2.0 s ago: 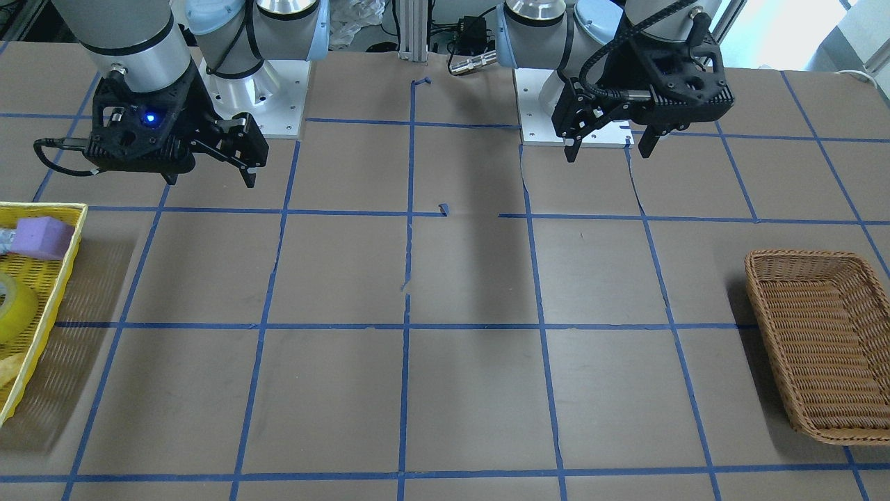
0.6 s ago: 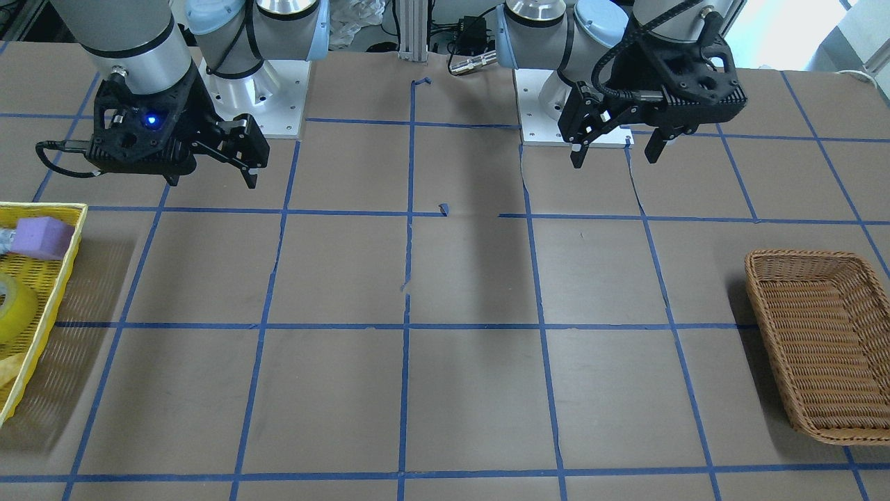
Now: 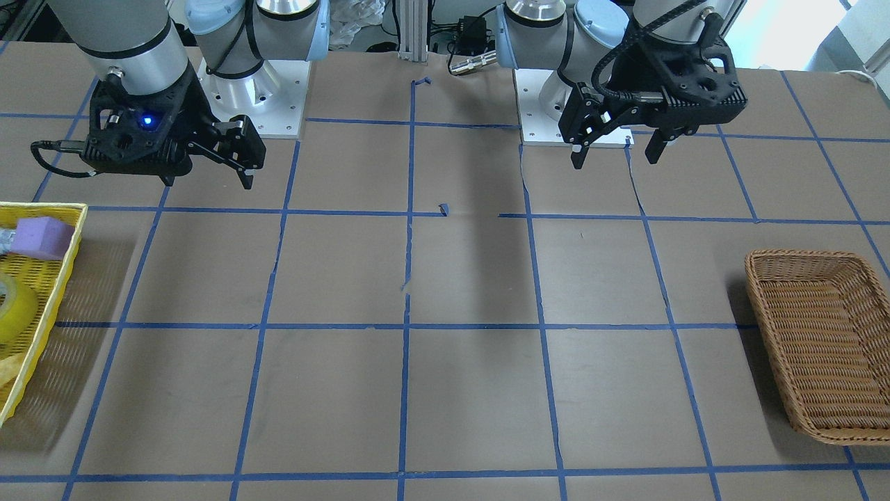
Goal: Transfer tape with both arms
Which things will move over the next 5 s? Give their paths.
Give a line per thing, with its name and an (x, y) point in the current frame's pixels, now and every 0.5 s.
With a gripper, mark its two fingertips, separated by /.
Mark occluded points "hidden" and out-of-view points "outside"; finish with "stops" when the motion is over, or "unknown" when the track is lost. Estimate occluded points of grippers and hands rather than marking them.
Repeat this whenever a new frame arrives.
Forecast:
yellow tape roll: (1, 308) (1, 308) (1, 308) (1, 308) (1, 308) (1, 308) (1, 308) (1, 304) (1, 281) (23, 263) (186, 275)
robot's right gripper: (247, 183)/(176, 180) (250, 182)/(179, 180) (251, 183)/(179, 181) (179, 203)/(105, 204) (24, 241)/outside outside outside (3, 313)/outside outside outside (147, 289)/(133, 290)

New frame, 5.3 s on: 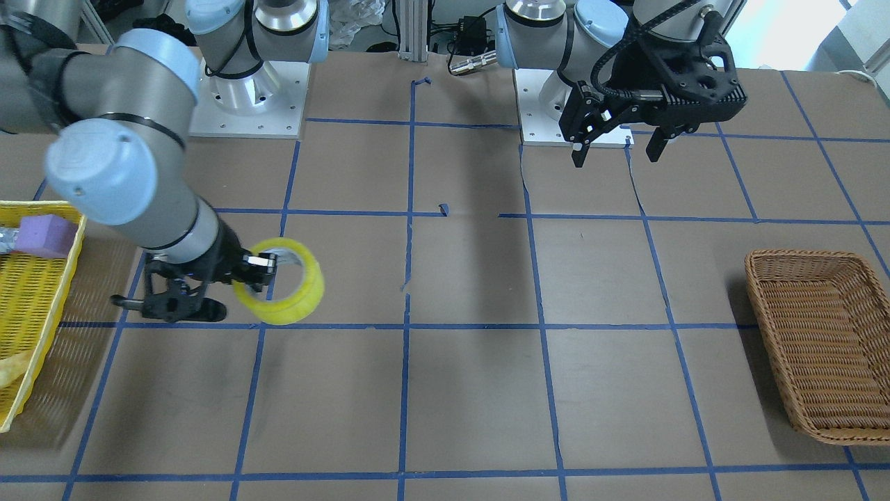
yellow tape roll: (280, 281) (335, 269) (391, 257) (407, 258) (406, 260) (406, 260) (422, 274) (459, 287) (605, 283) (744, 283) (839, 315)
robot's left gripper: (647, 158)/(579, 163) (648, 156)/(581, 161) (631, 177)/(569, 187) (567, 215)/(521, 237) (499, 227)/(459, 251) (448, 235)/(412, 257) (427, 242)/(410, 251) (477, 275)/(466, 279) (646, 286)/(634, 287) (778, 289)/(765, 286) (874, 323)/(859, 320)
robot's right gripper: (265, 284)/(252, 283) (374, 272)/(362, 271) (388, 257)/(377, 255) (390, 253)/(375, 251) (387, 268)/(339, 263) (312, 263)/(252, 258) (259, 225)/(191, 223) (233, 218)/(165, 213) (232, 213)/(162, 208) (231, 216)/(158, 212) (234, 196)/(163, 192)

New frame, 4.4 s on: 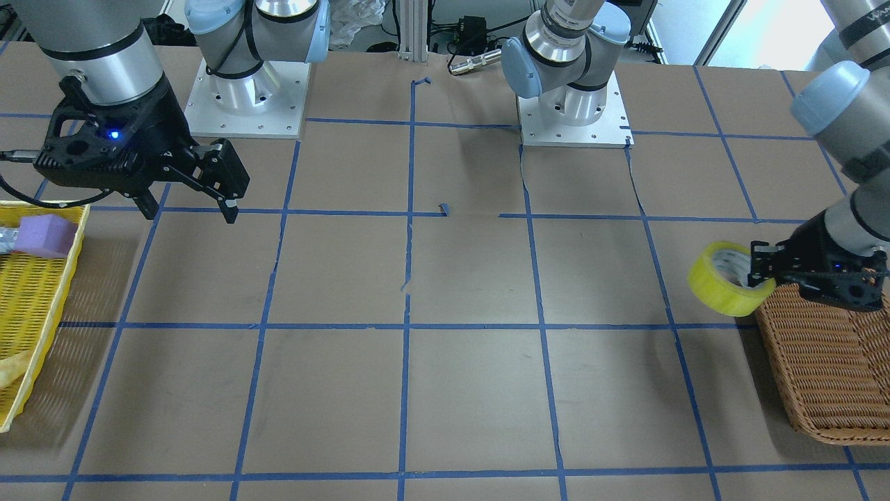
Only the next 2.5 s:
yellow tape roll: (730, 278) (825, 310) (833, 344) (832, 354) stops
robot's left gripper: (761, 286)/(748, 283) (866, 319)/(851, 316) (881, 327)/(855, 319) (836, 291)/(778, 275) (703, 218)/(639, 216) (614, 173)/(548, 177)
robot's right gripper: (231, 217)/(159, 214) (234, 197)/(163, 193) (234, 193)/(163, 189) (234, 193)/(163, 189) (238, 189)/(167, 185) (246, 180)/(178, 177)

